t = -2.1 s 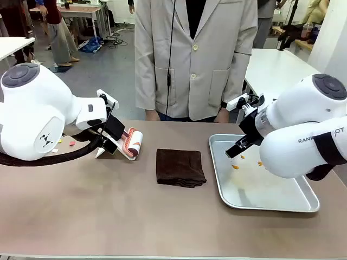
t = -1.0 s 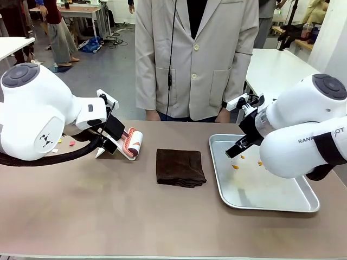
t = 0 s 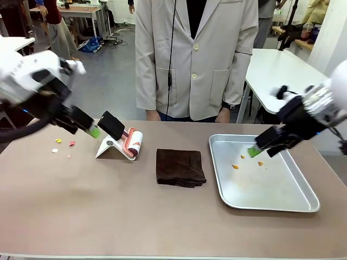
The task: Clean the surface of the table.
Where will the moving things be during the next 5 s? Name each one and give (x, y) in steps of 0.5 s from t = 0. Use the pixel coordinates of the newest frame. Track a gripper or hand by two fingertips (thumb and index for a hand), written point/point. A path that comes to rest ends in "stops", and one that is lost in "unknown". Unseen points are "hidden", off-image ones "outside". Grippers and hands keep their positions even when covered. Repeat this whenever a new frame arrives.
robot's left gripper: (96, 135)/(77, 131) (14, 114)/(10, 123) outside outside outside (15, 98)/(13, 115) (96, 99)/(81, 112) (98, 115)/(80, 125) (102, 120)/(85, 130) (105, 119)/(88, 130) (115, 117)/(99, 129)
robot's right gripper: (270, 155)/(252, 153) (331, 149)/(331, 127) outside outside outside (322, 124)/(315, 100) (231, 144)/(209, 131) (203, 170)/(180, 166) (203, 166)/(180, 162) (211, 163)/(188, 161) (207, 165)/(183, 165)

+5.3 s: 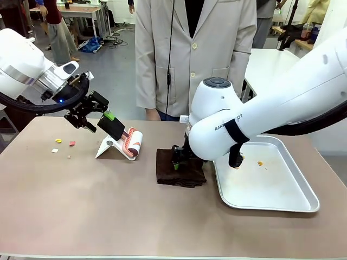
pink lint roller with black handle: (123, 135) (123, 135) (123, 135) (123, 134) (124, 129) (125, 123) (113, 118) (63, 118) (32, 126) (8, 135) (8, 135)
dark brown cloth: (180, 168) (180, 168) (181, 168) (179, 167) (180, 166) (181, 164) (189, 140) (234, 144) (279, 151) (320, 156) (320, 157)
robot's left gripper: (113, 120)/(97, 131) (113, 121)/(96, 131) (111, 128)/(107, 130) (112, 126)/(108, 129) (112, 126)/(109, 128) (112, 120)/(109, 122) (97, 110)/(95, 113) (32, 110)/(33, 115) outside outside outside
robot's right gripper: (200, 167)/(177, 167) (200, 167)/(176, 167) (189, 168)/(184, 168) (187, 166)/(181, 166) (186, 166)/(183, 166) (186, 165)/(183, 164) (192, 133)/(189, 131) (240, 143)/(239, 139) (310, 138)/(310, 135) (326, 152)/(327, 149) (326, 153)/(327, 150)

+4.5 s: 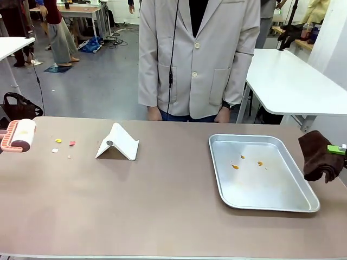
pink lint roller with black handle: (8, 135) (8, 135) (8, 135) (8, 135) (8, 135) (11, 136) (16, 138) (21, 140) (27, 141) (33, 141) (41, 141)
hand on the left: (162, 121)/(158, 126) (162, 121)/(158, 127) (160, 121)/(156, 127) (135, 111)/(125, 117) (110, 101)/(94, 107) (100, 97)/(82, 103) (101, 98)/(83, 104) (102, 99)/(84, 105) (115, 101)/(102, 107) (127, 104)/(120, 109) (138, 109)/(136, 113)
hand on the right: (214, 123)/(218, 128) (216, 125)/(220, 130) (215, 125)/(219, 131) (214, 125)/(218, 130) (213, 124)/(217, 130) (213, 124)/(216, 130) (213, 124)/(216, 130) (213, 125)/(216, 130) (211, 124)/(215, 130) (209, 124)/(213, 130) (206, 124)/(210, 129)
robot's left gripper: outside outside outside outside outside outside outside outside outside (6, 145)/(4, 148) (23, 143)/(21, 146)

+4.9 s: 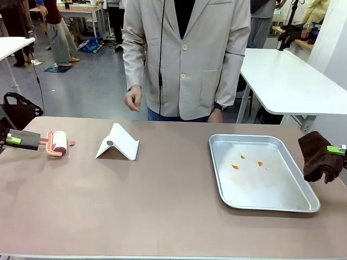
pink lint roller with black handle: (38, 142) (55, 138) (59, 127) (31, 113) (2, 145) (1, 153) (4, 151) (10, 151) (20, 153) (32, 152) (49, 149)
yellow paper scrap: hidden (83, 128) (83, 119) (58, 100) (10, 129) (6, 139) (20, 138) (33, 140) (40, 143) hidden (72, 139)
red paper scrap: (72, 144) hidden hidden hidden hidden hidden hidden hidden hidden (57, 148) hidden
hand on the left: (137, 107)/(135, 111) (141, 117)/(138, 122) (139, 124)/(135, 130) (134, 126)/(130, 131) (136, 122)/(131, 128) (140, 119)/(136, 125) (148, 121)/(144, 126) (153, 122)/(149, 128) (156, 122)/(151, 128) (157, 122)/(153, 127) (148, 123)/(144, 128)
hand on the right: (208, 124)/(211, 129) (201, 122)/(205, 128) (203, 121)/(207, 127) (205, 122)/(209, 128) (203, 121)/(207, 127) (200, 123)/(204, 129) (209, 125)/(213, 131) (214, 126)/(218, 132) (217, 126)/(220, 132) (220, 127)/(223, 132) (210, 125)/(214, 131)
robot's left gripper: (18, 143)/(16, 147) (40, 139)/(39, 143) (46, 132)/(44, 135) outside/(0, 104) outside outside outside outside outside (10, 152)/(8, 155) (29, 152)/(27, 155)

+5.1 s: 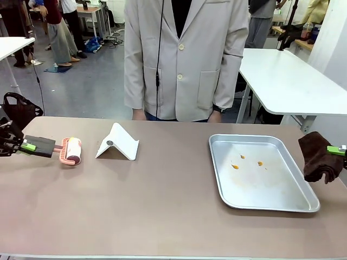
pink lint roller with black handle: (53, 149) (49, 123) (33, 141) (17, 158) (4, 172) stops
dark brown cloth: (320, 157) (320, 157) (320, 157) (320, 157) (320, 157) (320, 157) (320, 157) (315, 156) (294, 145) (285, 150) (278, 157)
yellow paper scrap: (72, 139) (72, 113) (49, 128) (27, 142) (9, 154) stops
hand on the left: (146, 123)/(142, 129) (143, 125)/(139, 131) (146, 126)/(142, 131) (149, 127)/(145, 132) (151, 127)/(147, 133) stops
hand on the right: (208, 125)/(211, 131) (207, 125)/(211, 130) (210, 125)/(214, 131) (213, 126)/(217, 131) stops
robot's left gripper: (34, 150)/(31, 154) (32, 127)/(30, 130) outside outside outside stops
robot's right gripper: (326, 153)/(327, 150) (326, 153)/(327, 150) (326, 153)/(327, 150) (326, 153)/(327, 150) (326, 153)/(327, 150) (326, 153)/(327, 150) (326, 153)/(327, 150) (322, 153)/(322, 150) (296, 139)/(294, 137) (287, 145)/(284, 144) (278, 153)/(275, 152)

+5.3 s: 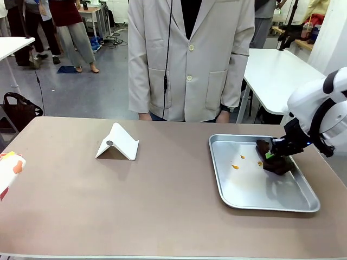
dark brown cloth: (274, 158) (261, 162) (245, 166) (236, 169) (242, 168) (256, 165) (269, 162) (264, 157) (262, 149) (279, 136) (299, 135)
robot's right gripper: (269, 158)/(267, 157) (256, 163)/(253, 162) (240, 166)/(238, 166) (229, 172)/(227, 172) (236, 169)/(234, 169) (255, 164)/(253, 164) (267, 164)/(265, 163) (267, 163)/(265, 162) (266, 145)/(266, 143) (284, 121)/(285, 117) (301, 131)/(303, 127)

